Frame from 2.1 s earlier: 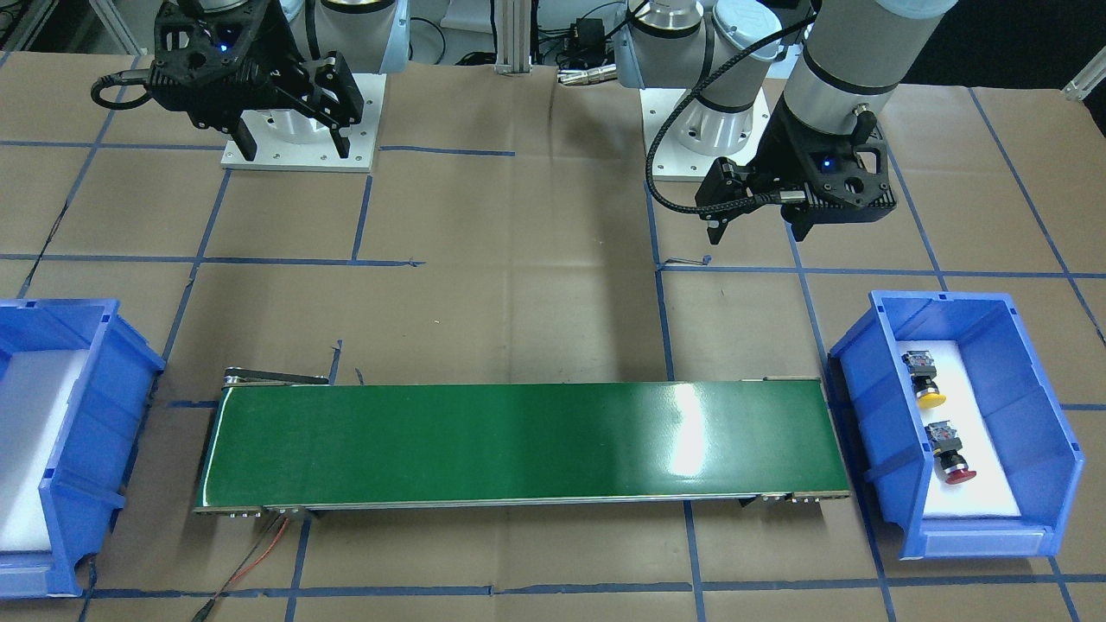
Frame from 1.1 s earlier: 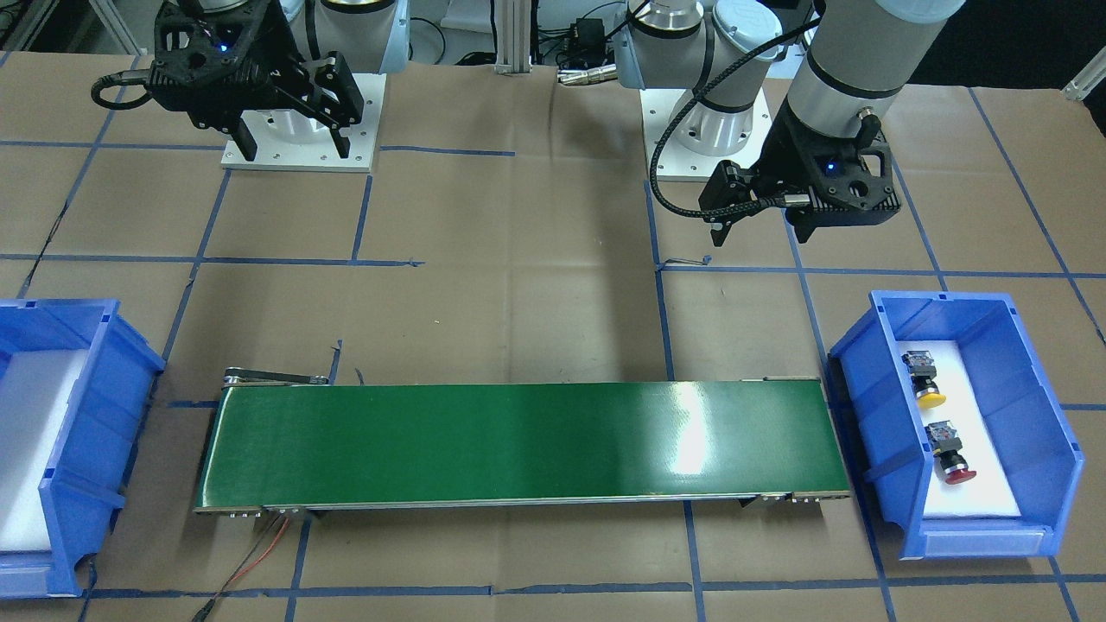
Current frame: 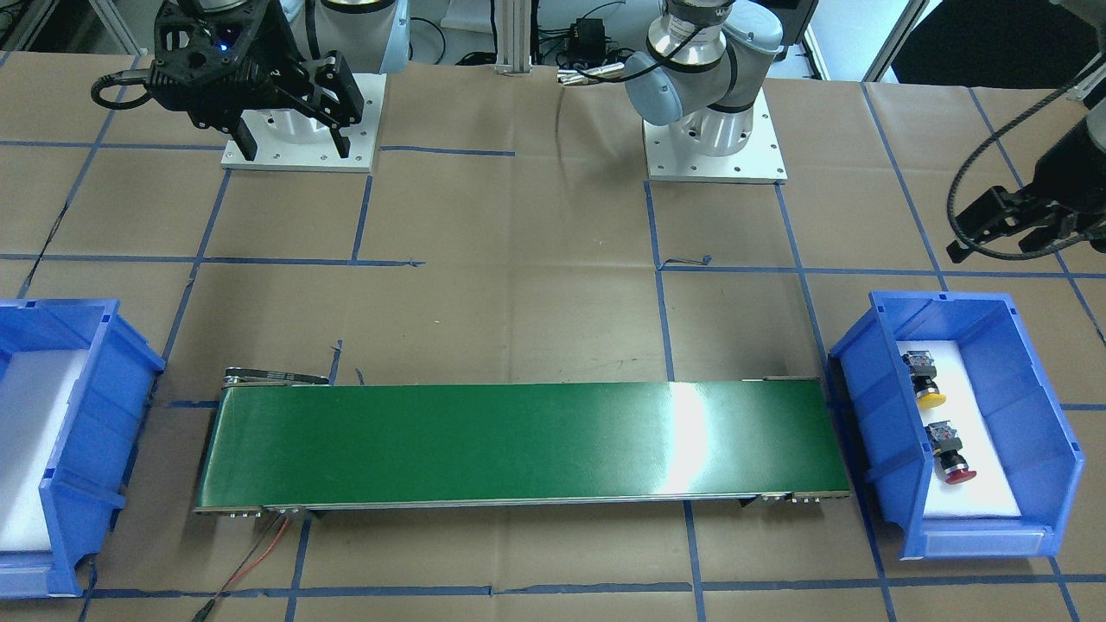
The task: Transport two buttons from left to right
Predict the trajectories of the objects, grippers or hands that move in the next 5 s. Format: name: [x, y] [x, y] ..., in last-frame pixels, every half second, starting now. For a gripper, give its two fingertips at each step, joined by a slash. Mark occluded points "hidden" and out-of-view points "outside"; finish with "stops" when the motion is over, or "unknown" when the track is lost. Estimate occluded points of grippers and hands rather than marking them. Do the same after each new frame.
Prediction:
yellow push button: [925, 378] [925, 378] [925, 378] [925, 378] [925, 378] [925, 378] [925, 378] [947, 373] [987, 363] [1018, 360] [970, 371]
robot's left gripper: [1031, 257]/[966, 262] [1036, 298]/[974, 302] [1011, 342]/[951, 343] [987, 364]/[927, 363] [960, 375]/[903, 375] [948, 378]/[895, 379] [943, 379]/[898, 380] [933, 381]/[910, 381] [971, 371]/[946, 371] [1029, 357]/[1000, 356] [939, 387]/[906, 384]

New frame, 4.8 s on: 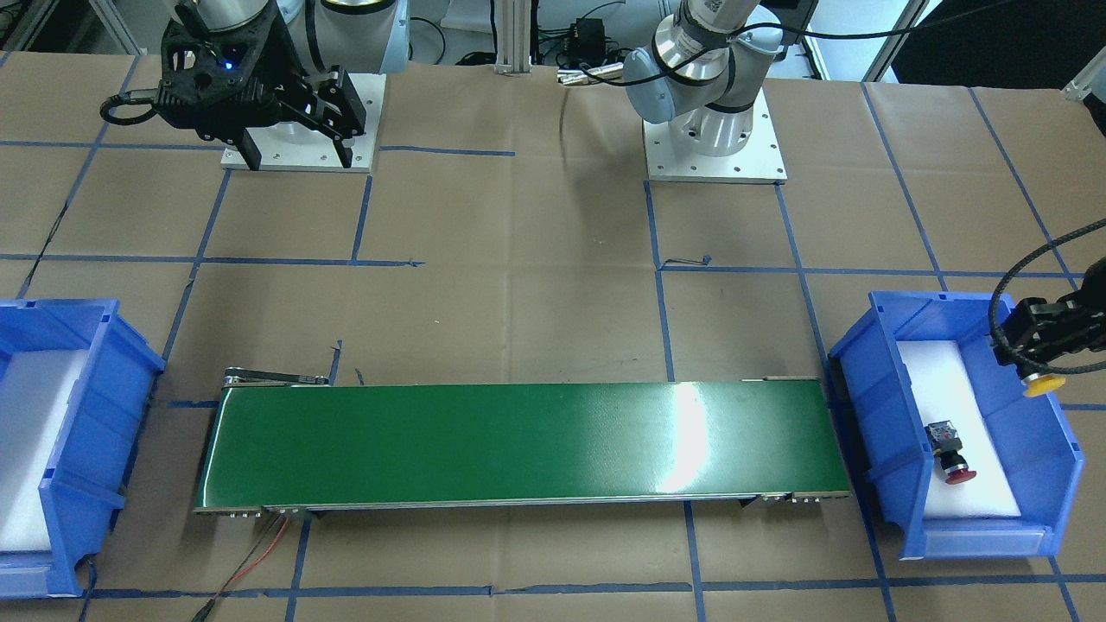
yellow push button: [1032, 361] [897, 384] [798, 403] [774, 415] [780, 432] [778, 438] [765, 439] [747, 439] [731, 439] [717, 439] [703, 439]
robot's left gripper: [997, 375]/[964, 373] [859, 388]/[827, 385] [799, 399]/[771, 395] [779, 413]/[751, 408] [787, 434]/[759, 430] [790, 436]/[756, 431] [825, 428]/[754, 418] [863, 376]/[785, 365] [947, 359]/[867, 352] [1023, 371]/[949, 364] [1063, 402]/[993, 394]

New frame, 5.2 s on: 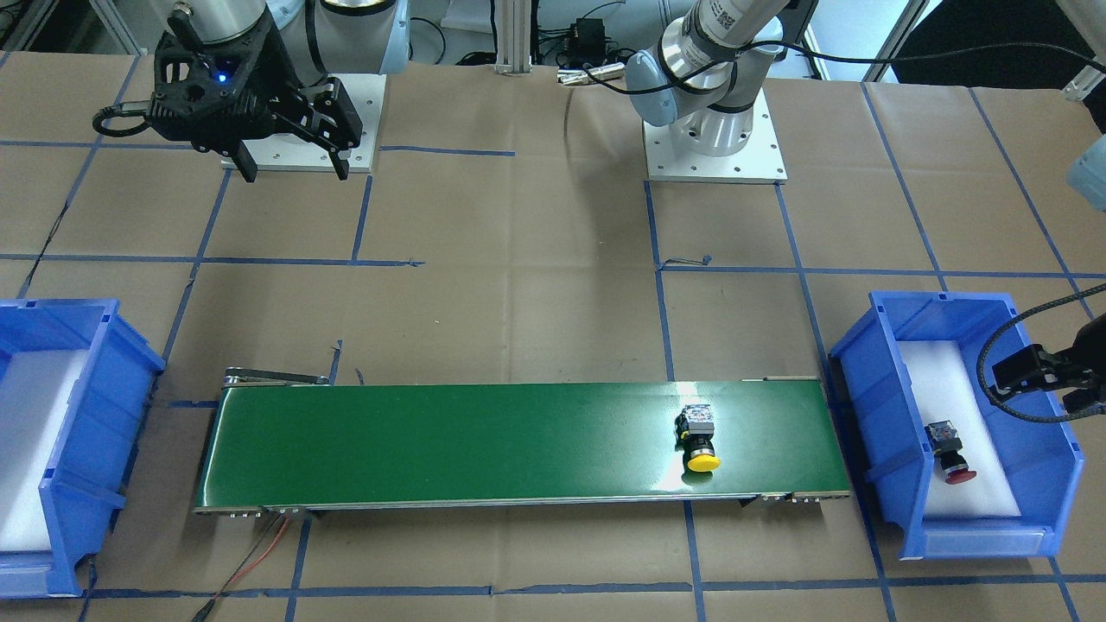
yellow push button: [698, 439] [682, 439] [666, 439] [652, 440] [639, 440] [629, 441] [612, 441] [596, 441] [582, 441] [565, 441] [548, 442]
red push button: [949, 451] [949, 451] [949, 451] [949, 451] [949, 451] [955, 450] [964, 446] [980, 427] [989, 399] [922, 383] [854, 367]
robot's left gripper: [1059, 412]/[989, 404] [1034, 435]/[966, 429] [1013, 454]/[949, 448] [995, 463]/[933, 458] [985, 465]/[926, 460] [972, 465]/[934, 463] [970, 465]/[948, 464] [987, 456]/[964, 455] [1016, 409]/[992, 407] [986, 384]/[960, 383] [876, 381]/[850, 383]
robot's right gripper: [340, 174]/[256, 175] [340, 174]/[256, 175] [341, 174]/[256, 175] [341, 175]/[257, 176] [342, 179]/[259, 180] [341, 182]/[256, 183] [331, 234]/[245, 234] [336, 313]/[255, 308] [345, 357]/[266, 351] [357, 379]/[279, 376] [372, 408]/[297, 407]

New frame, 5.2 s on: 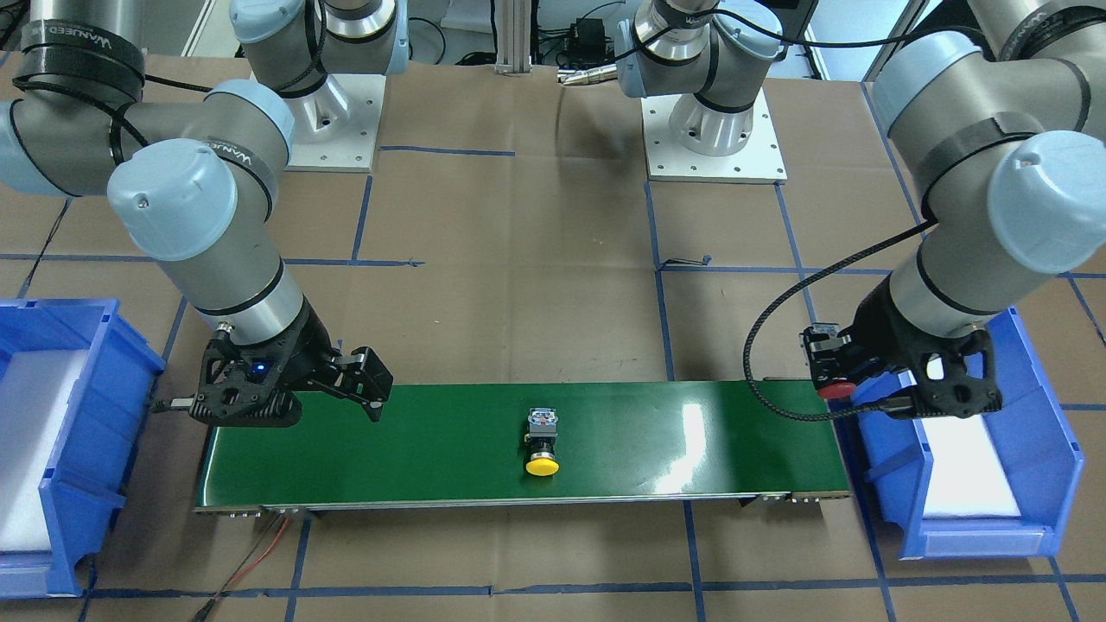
yellow push button: [541, 442] [524, 442] [507, 442] [490, 443] [474, 443] [457, 444] [439, 444] [421, 445] [404, 446] [389, 447] [348, 437]
red push button: [828, 361] [811, 384] [795, 406] [785, 422] [783, 431] [781, 440] [765, 441] [748, 441] [731, 441] [715, 442] [699, 442]
robot's left gripper: [844, 380]/[817, 382] [805, 387]/[780, 388] [801, 422]/[777, 421] [804, 451]/[780, 449] [801, 456]/[777, 454] [827, 453]/[765, 450] [848, 415]/[774, 412] [830, 313]/[753, 316] [783, 244]/[707, 247] [781, 235]/[705, 238] [782, 233]/[706, 235]
robot's right gripper: [371, 413]/[297, 412] [370, 426]/[298, 424] [370, 429]/[297, 426] [371, 427]/[298, 425] [370, 425]/[299, 422] [371, 426]/[299, 423] [376, 433]/[307, 427] [392, 446]/[324, 436] [411, 449]/[344, 440] [415, 444]/[349, 435] [397, 446]/[346, 439]

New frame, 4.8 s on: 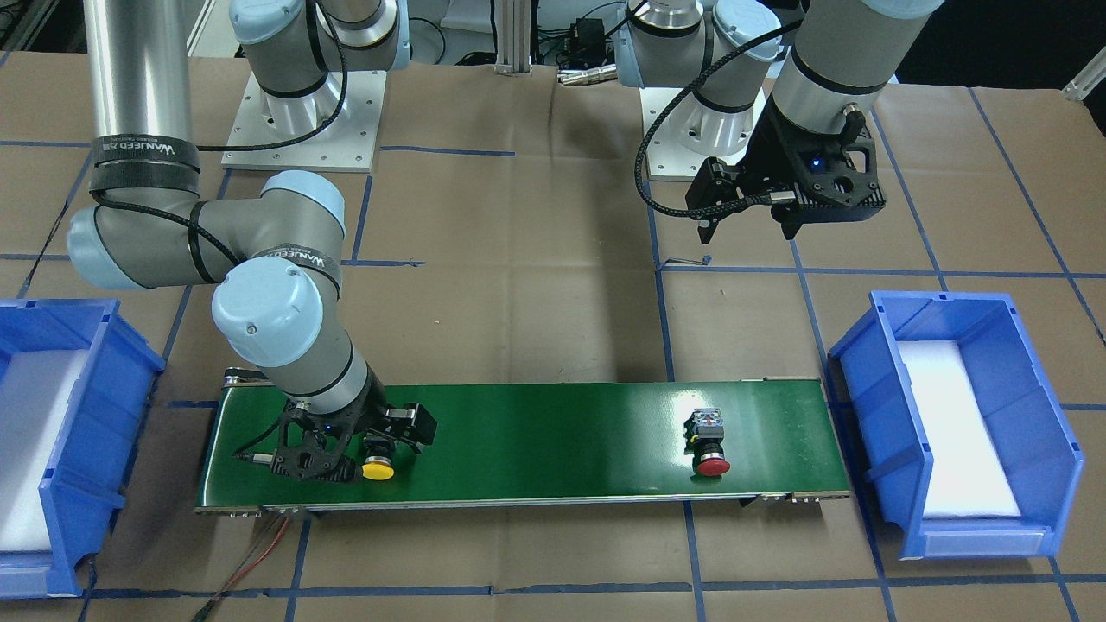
yellow push button: [380, 447] [309, 424] [239, 401] hidden hidden hidden hidden [26, 391] [38, 395] [50, 398] [54, 399]
red push button: [707, 442] [689, 442] [671, 442] [655, 443] [638, 444] [622, 444] [607, 444] [591, 444] [572, 445] [553, 446] [535, 446]
robot's right gripper: [411, 445]/[346, 436] [382, 445]/[352, 441] [291, 413]/[258, 408] [108, 362]/[67, 360] outside outside [26, 394]/outside [45, 385]/[13, 384] [56, 390]/[26, 387] [63, 395]/[30, 393] [64, 403]/outside

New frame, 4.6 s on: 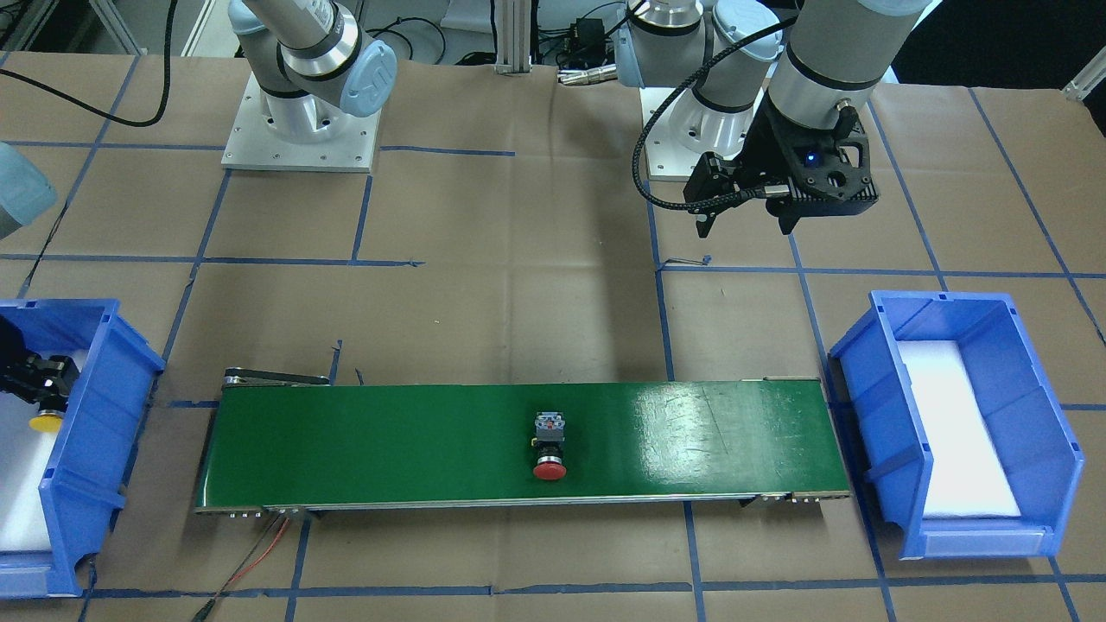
red push button: [548, 446] [530, 446] [512, 447] [495, 447] [477, 447] [459, 447] [441, 447] [424, 447] [406, 449] [389, 450] [375, 451]
robot's right gripper: [63, 399]/[23, 395] [59, 406]/outside [22, 382]/outside outside [112, 329]/[14, 324] [262, 347]/[167, 341] [295, 371]/[204, 367] [336, 421]/[252, 418] [380, 437]/[305, 430] [401, 439]/[330, 431] [407, 445]/[339, 437]

